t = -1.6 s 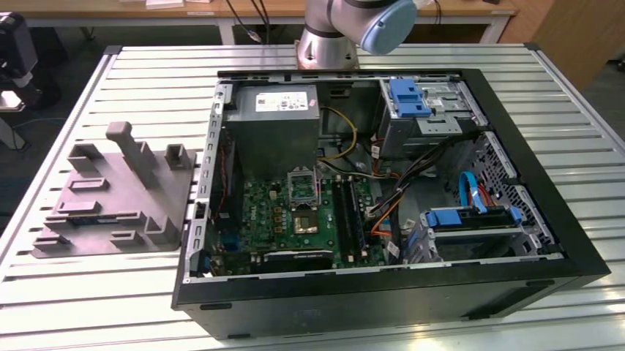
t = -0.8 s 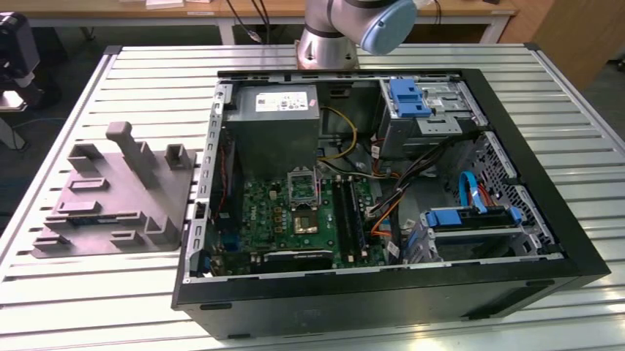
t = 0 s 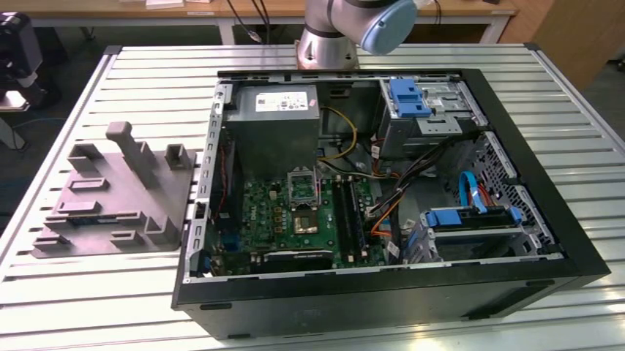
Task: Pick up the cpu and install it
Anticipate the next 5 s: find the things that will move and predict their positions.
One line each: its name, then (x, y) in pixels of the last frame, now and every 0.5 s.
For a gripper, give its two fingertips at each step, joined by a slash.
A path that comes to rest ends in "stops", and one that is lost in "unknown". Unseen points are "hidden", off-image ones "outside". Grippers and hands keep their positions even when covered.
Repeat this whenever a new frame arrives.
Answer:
silver square CPU: (11, 100) (12, 100) (13, 100) (15, 100) (16, 100) (18, 100) (19, 100) stops
gripper: (39, 108)/(7, 109) (41, 108)/(9, 109) (41, 108)/(9, 109) (43, 108)/(11, 109) (44, 108)/(12, 109) (45, 108)/(14, 109) (47, 108)/(15, 109) (48, 108)/(16, 109) stops

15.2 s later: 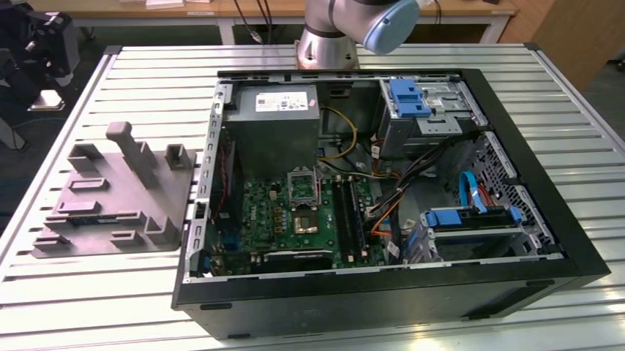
silver square CPU: (48, 100) (49, 100) (49, 100) (51, 100) (52, 100) (55, 100) (56, 100) (58, 100) stops

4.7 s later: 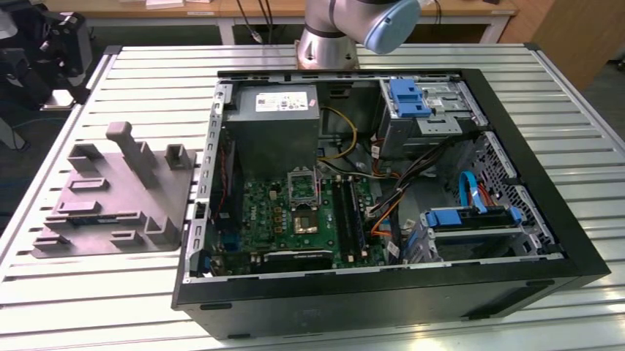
silver square CPU: (61, 99) (63, 99) (65, 99) (68, 99) (70, 99) (71, 99) (73, 99) (74, 99) stops
gripper: (84, 106)/(53, 107) (85, 106)/(54, 107) (86, 106)/(55, 107) (89, 106)/(57, 107) (95, 105)/(63, 106) (96, 105)/(64, 106) (97, 105)/(65, 106) stops

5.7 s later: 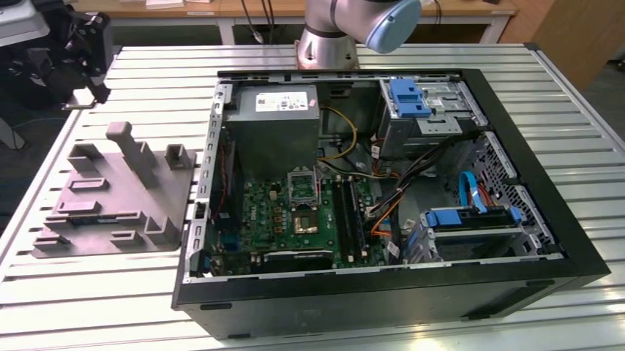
silver square CPU: (81, 99) (83, 99) (84, 99) (86, 99) (88, 99) (89, 99) (90, 99) (92, 99) (94, 99) stops
gripper: (104, 105)/(73, 106) (107, 105)/(75, 106) (108, 105)/(77, 106) (109, 105)/(78, 106) (110, 105)/(79, 106) (112, 105)/(80, 106) (113, 105)/(82, 106) stops

